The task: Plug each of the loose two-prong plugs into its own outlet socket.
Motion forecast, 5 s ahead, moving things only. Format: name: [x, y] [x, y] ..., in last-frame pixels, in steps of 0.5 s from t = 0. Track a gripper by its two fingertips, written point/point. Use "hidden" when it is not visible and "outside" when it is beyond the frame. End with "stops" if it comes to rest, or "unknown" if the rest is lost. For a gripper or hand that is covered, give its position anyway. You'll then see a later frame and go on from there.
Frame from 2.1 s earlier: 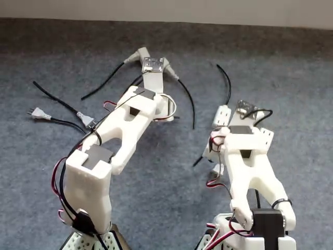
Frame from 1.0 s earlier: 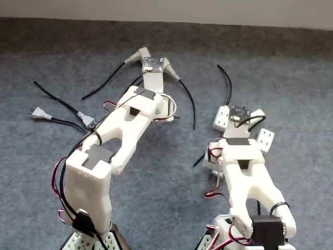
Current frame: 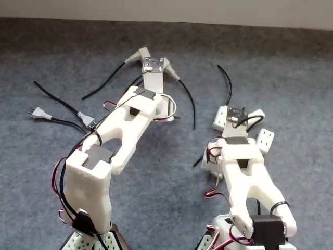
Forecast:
left gripper: [154, 115]/[180, 118] [154, 115]/[180, 118] [154, 115]/[180, 118] [157, 112]/[183, 117] [163, 107]/[190, 116] [173, 98]/[200, 111] [176, 96]/[203, 109] [179, 95]/[205, 109] [182, 97]/[207, 112] [178, 99]/[204, 113] [174, 100]/[200, 114]
right gripper: [214, 170]/[224, 173] [222, 152]/[232, 155] [230, 134]/[241, 136] [234, 118]/[245, 119] [232, 104]/[242, 104] [219, 93]/[230, 92] [200, 101]/[211, 99] [198, 114]/[209, 112] [203, 123]/[214, 121] [224, 120]/[234, 119] [247, 114]/[258, 115]

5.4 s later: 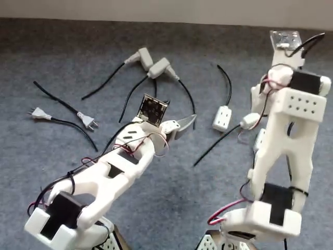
right gripper: [266, 109]/[277, 112] [285, 118]/[295, 122] [277, 124]/[287, 128] [272, 126]/[283, 130] [270, 127]/[281, 131] [269, 128]/[279, 132] stops

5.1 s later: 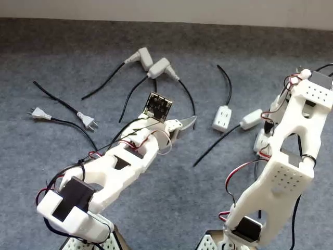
left gripper: [170, 103]/[197, 116] [170, 103]/[197, 116] [170, 103]/[197, 116] [170, 103]/[197, 116] [170, 102]/[197, 115] [167, 100]/[195, 111] [162, 95]/[188, 103] [156, 90]/[182, 95] stops
right gripper: [267, 129]/[278, 133] [267, 128]/[277, 132] [266, 128]/[276, 132] [266, 127]/[276, 131] [283, 102]/[293, 106] [272, 105]/[282, 108] [241, 131]/[251, 132] [209, 157]/[220, 157] [215, 150]/[225, 149] [218, 142]/[229, 142] [219, 141]/[229, 141]

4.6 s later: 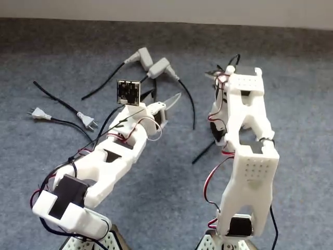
right gripper: [219, 141]/[229, 141] [219, 141]/[229, 141] [223, 137]/[233, 137] [249, 114]/[260, 116] [270, 117]/[280, 121] [265, 127]/[275, 131] [266, 128]/[276, 133] [270, 127]/[280, 131] [270, 127]/[280, 131] [265, 129]/[276, 133] [265, 129]/[276, 134]

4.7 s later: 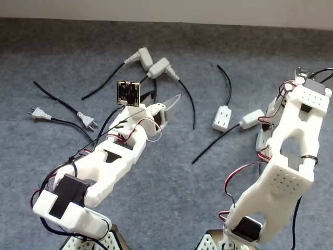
right gripper: [265, 129]/[275, 133] [264, 129]/[277, 134] [263, 134]/[281, 141] [260, 136]/[283, 146] [255, 136]/[276, 146] [254, 135]/[273, 141] [248, 116]/[265, 121] [235, 100]/[250, 103] [229, 89]/[245, 91] [217, 83]/[232, 83] [211, 79]/[227, 79]

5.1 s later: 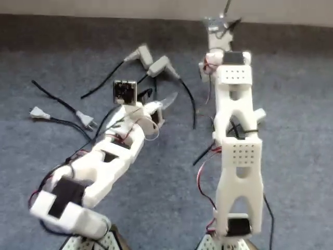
white outlet socket with curved black cord: hidden hidden hidden [222, 118] [222, 118] [222, 118] [222, 118] [216, 120] [199, 123] [168, 126] [159, 126]
white outlet socket with black cord: hidden hidden hidden [214, 77] [214, 77] [214, 77] [214, 77] hidden hidden [201, 75] [201, 75]
left gripper: [151, 89]/[177, 92] [152, 90]/[178, 93] [152, 90]/[178, 93] [152, 90]/[178, 93] [152, 90]/[178, 93] [152, 90]/[178, 93] [152, 90]/[178, 93] [146, 88]/[172, 90] [139, 86]/[165, 87] [118, 83]/[145, 80] [113, 82]/[140, 79]
right gripper: [212, 79]/[227, 79] [211, 78]/[228, 79] [235, 63]/[258, 65] [266, 55]/[291, 59] [240, 91]/[266, 97] [214, 110]/[239, 115] [212, 115]/[233, 119] [208, 118]/[225, 121] [191, 122]/[207, 123] [161, 125]/[176, 125] [152, 123]/[167, 124]

